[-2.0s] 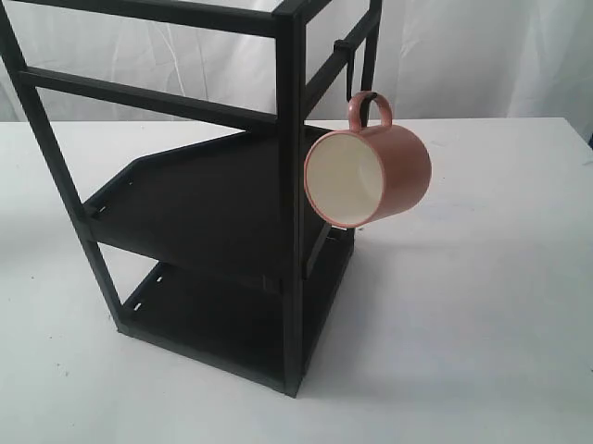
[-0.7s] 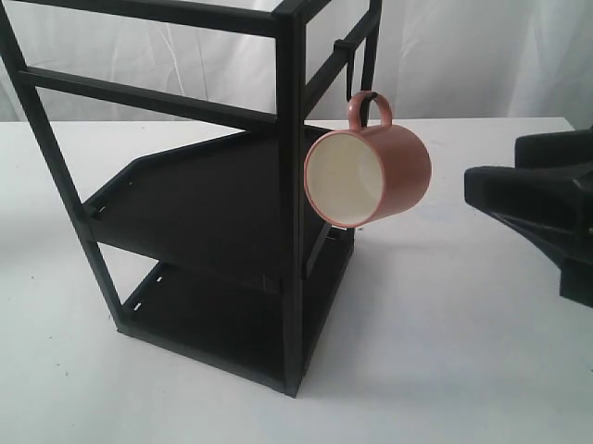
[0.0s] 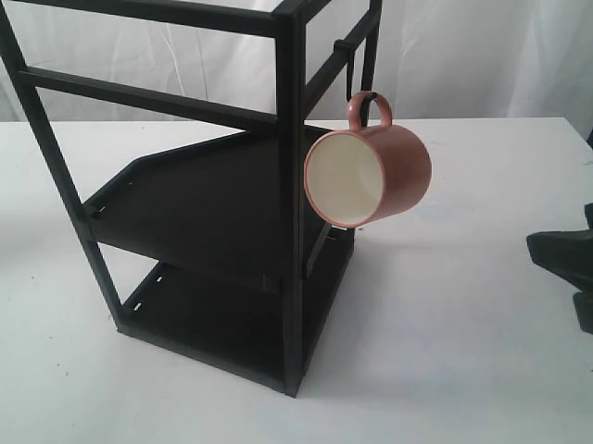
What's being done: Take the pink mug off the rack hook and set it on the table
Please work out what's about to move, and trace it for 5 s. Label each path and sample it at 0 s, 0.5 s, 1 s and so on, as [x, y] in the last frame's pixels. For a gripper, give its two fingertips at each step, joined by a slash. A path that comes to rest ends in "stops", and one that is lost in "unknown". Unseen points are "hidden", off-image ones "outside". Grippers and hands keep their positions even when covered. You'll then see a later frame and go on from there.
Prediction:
pink mug: [368, 172] [368, 172] [368, 172] [368, 171] [367, 170] [368, 169] [371, 167] [378, 165] [405, 152] [437, 136] [461, 174]
robot's right gripper: [533, 250]/[587, 219] [561, 275]/outside [498, 255]/[561, 244] [329, 223]/[392, 199] [353, 196]/[419, 178] [368, 176]/[435, 163] [361, 167]/[426, 154] [376, 151]/[442, 140] [399, 152]/[415, 149] [441, 122]/[458, 119] [495, 155]/[513, 151]

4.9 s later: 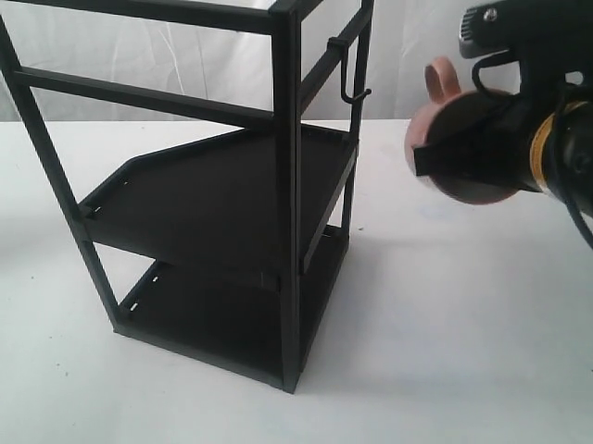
pink mug: [461, 142] [459, 285] [453, 336] [448, 335] [444, 334] [436, 332] [429, 329] stops
robot's right gripper: [492, 131]/[511, 128] [477, 281]/[492, 274] [464, 330]/[478, 324] [454, 341]/[468, 336] [461, 335]/[474, 332] [448, 324]/[460, 320] [444, 329]/[456, 325] [439, 329]/[460, 322] [441, 308]/[467, 299] [463, 277]/[492, 268] [520, 253]/[526, 252]

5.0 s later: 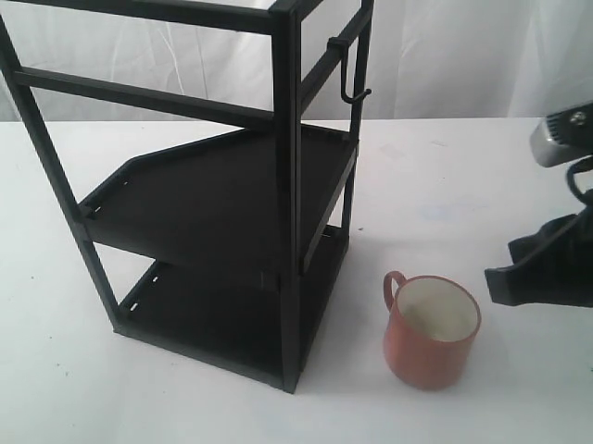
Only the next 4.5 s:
robot's right gripper: [520, 253]/[526, 252] [561, 257]/[561, 257] [563, 256]/[563, 256] [560, 184]/[560, 183] outside outside outside stops

